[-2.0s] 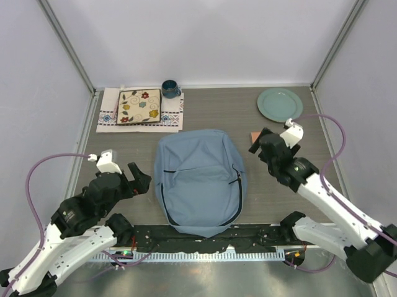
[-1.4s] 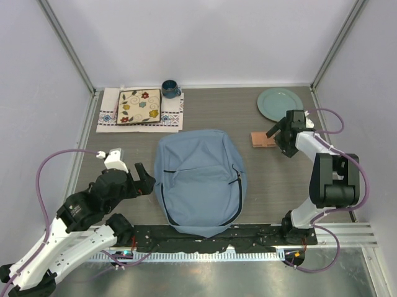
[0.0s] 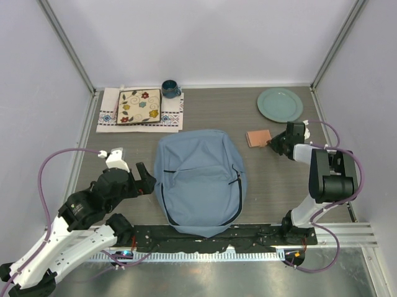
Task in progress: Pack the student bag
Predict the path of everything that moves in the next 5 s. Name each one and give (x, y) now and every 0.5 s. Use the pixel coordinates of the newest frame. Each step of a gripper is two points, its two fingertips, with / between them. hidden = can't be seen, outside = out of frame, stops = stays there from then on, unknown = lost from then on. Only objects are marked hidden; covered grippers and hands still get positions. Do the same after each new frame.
orange leather wallet: (259, 138) (267, 133) (252, 142) (239, 155) (223, 164) (223, 161) (220, 163) stops
robot's left gripper: (133, 182)/(155, 179) (134, 182)/(155, 179) (157, 173)/(175, 172) (193, 161)/(208, 161) (208, 158)/(220, 157) (216, 164)/(219, 164) (214, 166)/(215, 166) stops
robot's right gripper: (269, 143)/(269, 143) (277, 135)/(277, 135) (266, 141)/(266, 141) (253, 152)/(253, 152) (237, 159)/(237, 159) (235, 156)/(235, 156) (237, 157)/(242, 162) (236, 163)/(240, 169) (224, 162)/(228, 168) (216, 164)/(218, 167) (218, 162)/(219, 163)

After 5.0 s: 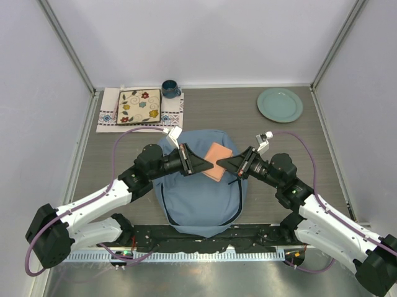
orange leather wallet: (217, 162) (229, 163) (234, 168) (236, 169) (233, 170) (222, 172) (207, 180) (199, 183) (200, 180) (203, 176) (205, 172)
robot's left gripper: (212, 165)/(213, 165) (189, 156)/(205, 156) (181, 159)/(200, 162) (184, 161)/(199, 165) (191, 165)/(191, 165) (191, 158)/(191, 158) (191, 158)/(191, 158) (189, 162)/(189, 162) (190, 164)/(190, 164) stops
robot's right gripper: (218, 162)/(219, 163) (231, 164)/(232, 165) (236, 169)/(237, 170) (237, 170)/(239, 172) (237, 171)/(238, 172) (225, 172)/(226, 174) (205, 184)/(206, 185) (202, 183)/(203, 184) (204, 175)/(205, 177) (204, 175)/(205, 177) (206, 173)/(207, 174)

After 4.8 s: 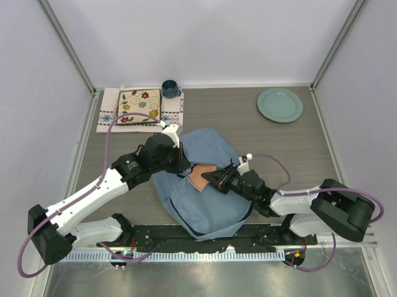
orange leather wallet: (203, 176) (210, 165) hidden (203, 159) (202, 160) hidden hidden hidden hidden hidden hidden
robot's left gripper: (190, 165)/(191, 165) (195, 168)/(195, 168) (194, 166)/(194, 166) (181, 163)/(193, 164) (163, 183)/(177, 179) (167, 194)/(179, 186) (172, 185)/(177, 183) (170, 171)/(171, 171) stops
robot's right gripper: (203, 174)/(204, 176) (208, 164)/(209, 165) (188, 161)/(189, 163) (203, 169)/(212, 174) (229, 165)/(243, 171) (252, 158)/(271, 166) (247, 185)/(247, 185) (245, 174)/(256, 178) (190, 177)/(201, 174) (177, 173)/(189, 168) (186, 168)/(187, 168)

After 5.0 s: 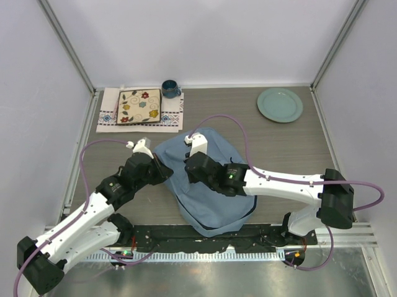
blue backpack: (207, 181) (205, 181) (201, 181) (203, 180) (207, 179) (207, 179) (204, 179) (208, 160) stops
robot's left gripper: (172, 171)/(172, 171) (170, 171)/(170, 171) (165, 172)/(166, 172) (162, 172)/(162, 172) (166, 158)/(176, 154) (149, 164)/(166, 158) (164, 186)/(177, 175) (161, 160)/(177, 152) (130, 171)/(149, 161) (127, 175)/(147, 165) (127, 175)/(147, 164)
robot's right gripper: (187, 167)/(188, 167) (206, 162)/(207, 162) (213, 161)/(213, 161) (227, 156)/(228, 156) (235, 158)/(244, 160) (243, 163)/(259, 169) (231, 186)/(244, 194) (230, 162)/(248, 169) (274, 150)/(295, 162) (285, 153)/(305, 164) (289, 149)/(308, 161)

